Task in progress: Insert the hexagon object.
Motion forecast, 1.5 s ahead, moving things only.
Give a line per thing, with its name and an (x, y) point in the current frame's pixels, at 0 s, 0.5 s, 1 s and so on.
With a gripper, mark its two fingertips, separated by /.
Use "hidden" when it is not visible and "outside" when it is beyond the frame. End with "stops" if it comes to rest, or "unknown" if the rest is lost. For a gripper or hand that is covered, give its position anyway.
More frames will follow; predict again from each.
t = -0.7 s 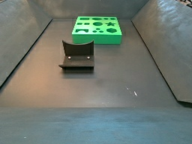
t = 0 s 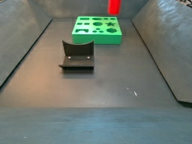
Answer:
red hexagonal peg: (115, 2) (115, 13) (113, 18) (113, 20)
robot gripper: outside (109, 9)/(122, 12) (107, 15)/(119, 17) (107, 17)/(120, 19)

